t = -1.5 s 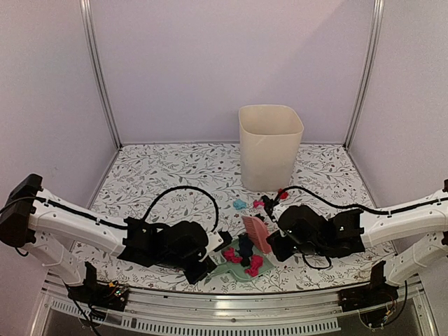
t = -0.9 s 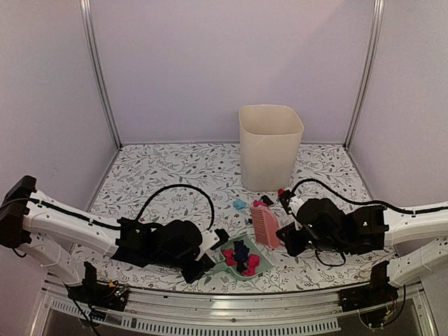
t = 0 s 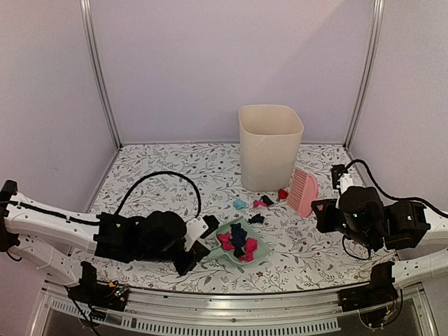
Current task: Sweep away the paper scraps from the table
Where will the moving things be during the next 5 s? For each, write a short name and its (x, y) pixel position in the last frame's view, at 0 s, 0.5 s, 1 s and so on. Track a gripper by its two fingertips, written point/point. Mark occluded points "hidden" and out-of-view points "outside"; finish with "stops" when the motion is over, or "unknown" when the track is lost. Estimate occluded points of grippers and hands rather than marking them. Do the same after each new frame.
green dustpan: (238, 244) (241, 194) (243, 145) (249, 129) (255, 113) (260, 96) (256, 86) (253, 81) (242, 75) (237, 112) (211, 160)
pink hand brush: (305, 195) (311, 197) (316, 199) (316, 201) (315, 203) (315, 205) (314, 206) (313, 207) (311, 206) (297, 203) (267, 199)
twisted pink paper scrap: (225, 241) (228, 194) (229, 148) (238, 131) (248, 115) (255, 101) hidden hidden hidden hidden hidden
large pink paper scrap: (249, 249) (253, 199) (256, 150) (262, 135) (268, 121) (271, 106) hidden hidden hidden hidden hidden
large navy paper scrap: (238, 237) (239, 188) (240, 140) (247, 123) (254, 106) (259, 91) hidden hidden hidden hidden hidden
robot's left gripper: (208, 252)/(208, 252) (214, 210)/(214, 210) (213, 163)/(213, 163) (231, 131)/(231, 131) (242, 118)/(242, 118) (244, 113)/(244, 113) (242, 97)/(242, 97) (239, 91)/(239, 91) (229, 97)/(229, 97) (211, 130)/(211, 130) (184, 193)/(184, 193)
robot's right gripper: (313, 204)/(315, 204) (323, 206)/(325, 206) (323, 207)/(325, 208) (321, 211)/(323, 212) (322, 213)/(324, 213) (322, 213)/(324, 213) (321, 214)/(323, 214) (319, 215)/(321, 215) (318, 213)/(321, 213) (308, 211)/(310, 211) (272, 203)/(275, 202)

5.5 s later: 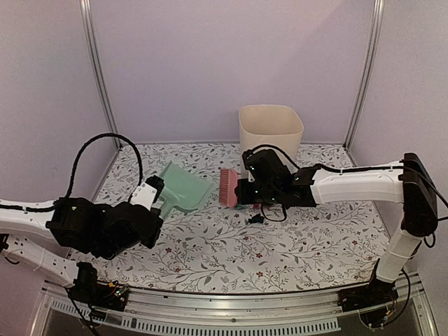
green dustpan: (184, 190) (183, 193) (185, 195) (187, 196) (188, 197) (189, 198) (205, 209) (238, 234) (251, 242) (251, 250) (253, 247)
pink hand brush: (232, 188) (249, 198) (282, 209) (295, 191) (278, 194) (286, 207) (301, 191) (314, 205) (310, 216) (297, 220) (281, 231)
light blue paper scrap: (239, 204) hidden hidden (277, 211) (277, 212) (279, 217) (282, 225) (282, 225) (282, 225) (276, 228) (257, 241)
small pink paper scrap: (260, 204) hidden hidden (281, 205) hidden hidden (283, 216) (283, 216) (283, 216) (279, 218) (258, 228)
black paper scrap: hidden hidden (270, 201) (270, 201) (263, 194) (269, 207) (275, 214) (275, 214) (275, 214) (273, 215) (259, 219)
small navy paper scrap: (256, 219) (256, 219) (278, 223) (278, 223) (278, 223) (280, 229) (281, 237) (281, 237) (280, 237) (277, 239) (268, 250)
red paper scrap: hidden hidden hidden (283, 194) hidden hidden (290, 202) stops
robot's left gripper: (159, 213)/(159, 213) (159, 218)/(159, 218) (161, 219)/(161, 219) (163, 220)/(163, 220) (164, 220)/(164, 220) (165, 221)/(165, 221) (179, 230)/(179, 230) (210, 248)/(210, 248) (223, 250)/(223, 250) (225, 258)/(225, 258) (227, 254)/(227, 254)
robot's right gripper: (237, 190)/(240, 190) (253, 201)/(256, 201) (289, 211)/(291, 212) (301, 192)/(302, 194) (285, 194)/(286, 196) (293, 206)/(294, 208) (312, 194)/(313, 195) (322, 207)/(324, 208) (317, 218)/(319, 218) (305, 223)/(307, 223) (291, 236)/(293, 235)

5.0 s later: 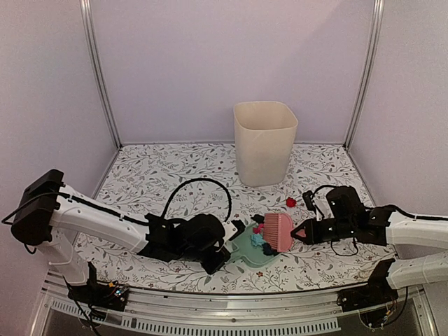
green dustpan: (253, 247) (253, 247) (241, 241) (240, 237) (240, 236) (247, 224) (259, 196) (263, 151) (261, 114) (258, 82) (257, 73)
pink hand brush: (281, 232) (283, 218) (280, 197) (267, 211) (258, 209) (279, 188) (306, 172) (321, 174) (321, 176) stops
light blue paper scrap: (258, 240) (248, 246) (237, 241) (236, 238) (234, 239) (245, 224) (255, 200) (262, 175) hidden hidden (256, 82)
small pink paper scrap: (258, 228) (256, 228) (256, 226) (247, 229) (237, 232) (253, 217) (266, 193) (274, 154) (273, 119) (273, 93) (265, 80)
black paper scrap: (259, 219) (258, 220) (261, 220) (253, 224) (245, 233) (264, 220) (277, 194) (284, 152) (279, 116) (275, 89) (270, 75)
small navy paper scrap: (269, 250) (256, 258) (246, 252) (245, 248) (245, 247) (253, 236) (265, 209) (271, 166) (268, 128) hidden (260, 87)
robot's left gripper: (227, 254)/(227, 254) (226, 253)/(226, 253) (216, 249)/(216, 249) (215, 245)/(215, 245) (215, 245)/(215, 245) (219, 239)/(219, 239) (232, 215)/(232, 215) (235, 160)/(235, 160) (232, 120)/(232, 120) (244, 102)/(244, 102) (244, 94)/(244, 94)
robot's right gripper: (292, 235)/(293, 234) (294, 221)/(296, 221) (289, 201)/(291, 201) (276, 214)/(277, 214) (272, 210)/(273, 209) (284, 196)/(286, 196) (320, 175)/(322, 176) (331, 182)/(333, 182) (331, 183)/(333, 184) (327, 186)/(329, 186) (326, 186)/(328, 187)

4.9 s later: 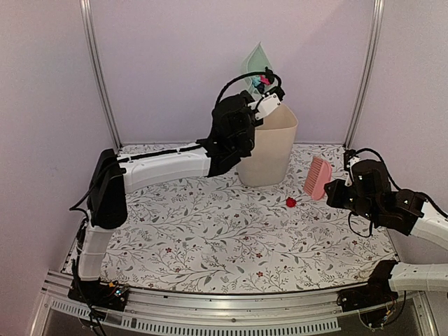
green dustpan: (258, 73) (253, 72) (239, 62) (242, 90) (236, 176) (242, 226) (243, 236) (243, 234) stops
pink hand brush: (319, 179) (318, 180) (317, 180) (318, 178) (318, 178) (307, 183) (289, 193) (276, 200) (281, 192) (279, 202) (266, 205)
red paper scrap: (290, 202) (290, 202) (290, 202) (290, 202) (290, 202) (290, 203) (284, 206) (271, 220) (265, 226) (256, 229) (236, 236)
robot's left gripper: (244, 93)/(244, 93) (241, 92)/(241, 92) (232, 89)/(232, 89) (219, 96)/(219, 96) (203, 201)/(203, 201) (215, 239)/(215, 239) (218, 244)/(218, 244) stops
robot's right gripper: (326, 186)/(328, 187) (325, 187)/(327, 187) (323, 187)/(326, 187) (325, 185)/(327, 185) (324, 184)/(326, 185) (311, 189)/(313, 189) (296, 196)/(298, 195) (286, 203)/(288, 202) (284, 198)/(285, 197) (298, 204)/(300, 204) (280, 209)/(281, 208)

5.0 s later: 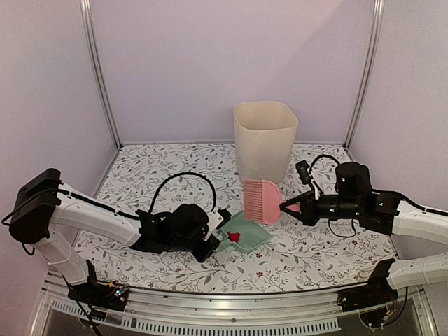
green dustpan: (242, 232) (242, 231) (240, 221) (235, 201) (234, 176) (236, 161) (243, 139) (244, 115) (247, 88) (254, 78) (255, 71)
pink hand brush: (265, 202) (290, 178) (302, 191) (306, 207) (303, 220) (300, 232) stops
red paper scrap: (234, 237) (234, 235) (231, 225) (227, 208) (228, 184) (232, 170) (247, 151) (248, 127) (248, 104) hidden (256, 88)
robot's left gripper: (218, 243)/(218, 243) (217, 242)/(217, 242) (214, 233)/(214, 233) (208, 215)/(208, 215) (206, 190)/(206, 190) (209, 177)/(209, 177) (217, 157)/(217, 157) (219, 132)/(219, 132) (225, 102)/(225, 102) (238, 96)/(238, 96) (239, 91)/(239, 91)
robot's right gripper: (281, 207)/(283, 206) (307, 182)/(308, 181) (313, 199)/(315, 199) (314, 216)/(316, 216) (310, 226)/(315, 227) (308, 231)/(318, 234) (309, 231)/(323, 235) (311, 220)/(332, 227) (313, 217)/(335, 223) (311, 217)/(331, 222) (308, 217)/(329, 221)

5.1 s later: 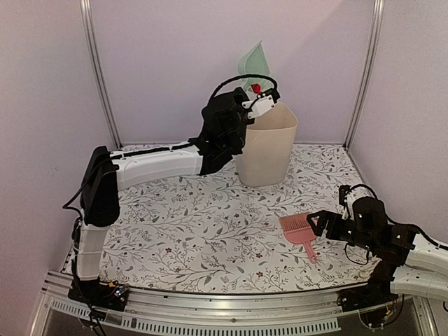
green dustpan: (255, 71) (255, 81) (251, 81) (228, 67) (208, 92) (196, 140) (188, 195) (185, 204) stops
red paper scrap: (256, 88) (258, 106) hidden hidden hidden hidden hidden hidden hidden hidden hidden
robot's left gripper: (238, 90)/(238, 90) (242, 99)/(242, 99) (238, 99)/(238, 99) (215, 84)/(215, 84) (186, 108)/(186, 108) (170, 170)/(170, 170) (172, 209)/(172, 209) (170, 219)/(172, 219) (166, 217)/(172, 218) (137, 191)/(158, 190) (103, 158)/(128, 155)
robot's right gripper: (308, 217)/(329, 221) (308, 216)/(329, 220) (309, 215)/(329, 219) (310, 213)/(330, 217) (311, 211)/(331, 215) (311, 211)/(331, 215) (310, 213)/(330, 216) (309, 214)/(329, 217) (308, 214)/(328, 217) (310, 202)/(328, 204) (309, 164)/(334, 166)

